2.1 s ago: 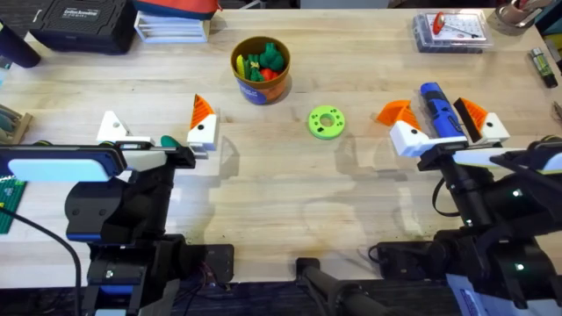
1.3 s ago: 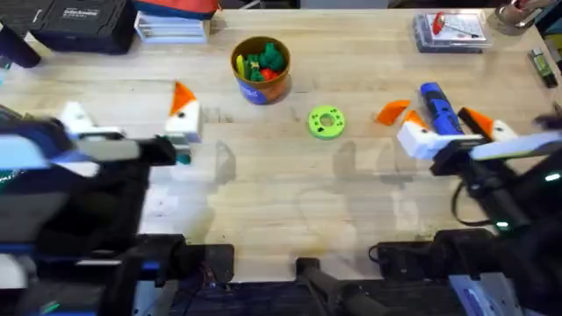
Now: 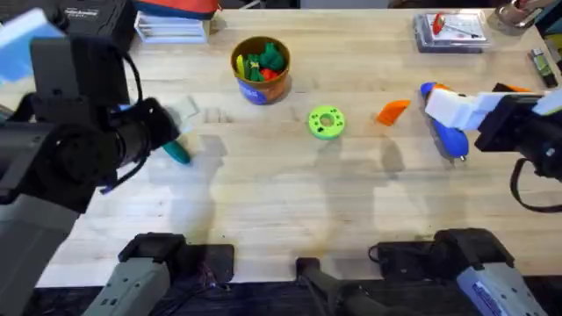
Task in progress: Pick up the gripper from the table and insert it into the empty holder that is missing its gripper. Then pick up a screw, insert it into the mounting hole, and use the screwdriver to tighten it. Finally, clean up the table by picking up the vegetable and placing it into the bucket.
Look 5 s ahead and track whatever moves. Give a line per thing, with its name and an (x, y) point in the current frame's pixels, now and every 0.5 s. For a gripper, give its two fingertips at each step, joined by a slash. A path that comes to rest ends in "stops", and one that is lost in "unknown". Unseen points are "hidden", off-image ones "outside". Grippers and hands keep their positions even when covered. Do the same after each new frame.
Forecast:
left gripper: (119, 98)/(177, 104) (198, 18)/(279, 40) (163, 21)/(276, 54) (155, 54)/(263, 85) (158, 83)/(254, 107) (164, 102)/(246, 114) (186, 107)/(262, 133) (197, 110)/(269, 141) (201, 111)/(271, 147) (226, 124)/(286, 178) (227, 126)/(286, 177)

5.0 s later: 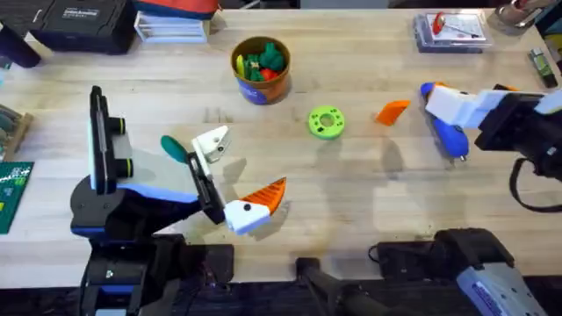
orange gripper finger: (393, 111) (393, 111) (393, 111) (393, 111) (393, 111) (394, 110) (396, 108) (417, 77) (394, 81) (324, 111) (277, 128)
right gripper: (434, 85)/(495, 85) (419, 101)/(465, 94) (401, 107)/(433, 93) (386, 119)/(409, 99) (385, 120)/(401, 102) (389, 116)/(400, 103) (393, 112)/(400, 104) (416, 81)/(422, 74) (392, 88)/(394, 78) (320, 122)/(318, 113) (273, 138)/(270, 129)

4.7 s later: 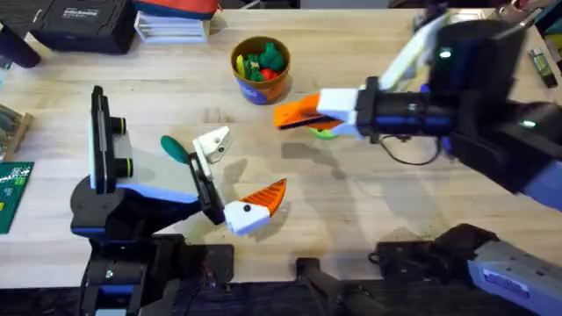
orange gripper finger: (297, 115) (263, 137) (256, 139) (248, 140) (240, 140) (231, 140) (226, 139) (223, 138) (222, 138) (227, 142) (224, 142)
left gripper: (227, 126)/(286, 178) (227, 126)/(286, 178) (227, 126)/(286, 178) (227, 126)/(286, 178) (225, 125)/(285, 174) (221, 124)/(282, 169) (218, 123)/(280, 166) (215, 121)/(278, 162) (214, 121)/(277, 162) (221, 124)/(282, 171) (219, 124)/(279, 168)
right gripper: (292, 125)/(290, 116) (261, 147)/(257, 138) (254, 148)/(251, 138) (248, 148)/(245, 139) (240, 148)/(236, 139) (232, 148)/(227, 139) (227, 146)/(223, 137) stops

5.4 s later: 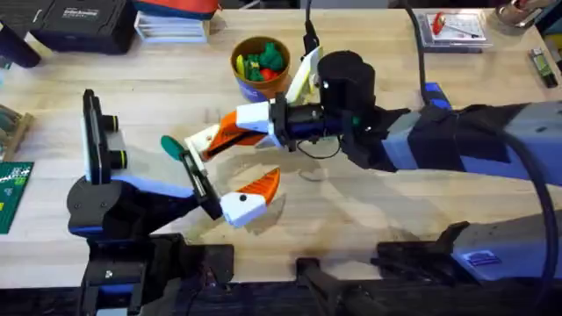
orange gripper finger: (224, 142) (231, 144) (235, 148) (240, 152) stops
small black screw: hidden hidden hidden (320, 129) hidden hidden hidden hidden (318, 107) (285, 119) (239, 137)
left gripper: (219, 124)/(279, 168) (253, 136)/(284, 176) (264, 144)/(287, 186) (269, 150)/(289, 196) (270, 151)/(290, 198) stops
right gripper: (223, 147)/(219, 138) (229, 151)/(223, 133) (269, 124)/(259, 102) (317, 90)/(304, 63) (324, 96)/(316, 74) (320, 113)/(321, 97) (316, 129)/(325, 121) (317, 131)/(323, 127) (316, 116)/(321, 114) (282, 119)/(288, 116) (236, 136)/(241, 133)

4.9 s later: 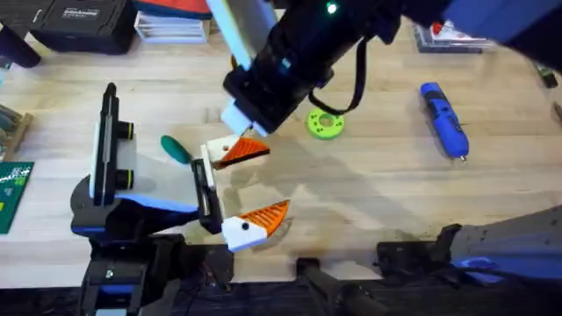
small black screw: (241, 135) (228, 143) (226, 146) (226, 148) hidden hidden hidden hidden hidden hidden hidden
right gripper: (239, 134)/(244, 132) (226, 142)/(231, 140) (223, 145)/(228, 143) stops

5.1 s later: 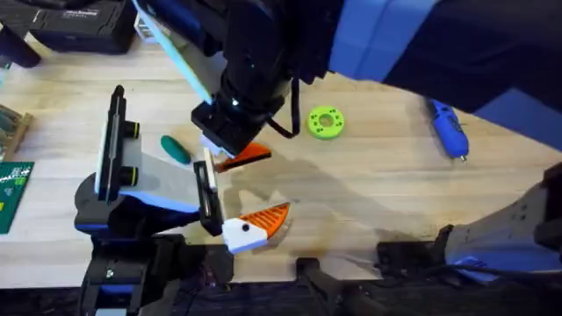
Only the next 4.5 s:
right gripper: (223, 148)/(228, 146) (224, 149)/(229, 147) (224, 151)/(230, 148) (225, 153)/(230, 150) (223, 150)/(228, 147) (221, 146)/(226, 144) (222, 144)/(227, 142) (222, 147)/(229, 142) (215, 154)/(230, 136) (234, 133)/(252, 98)

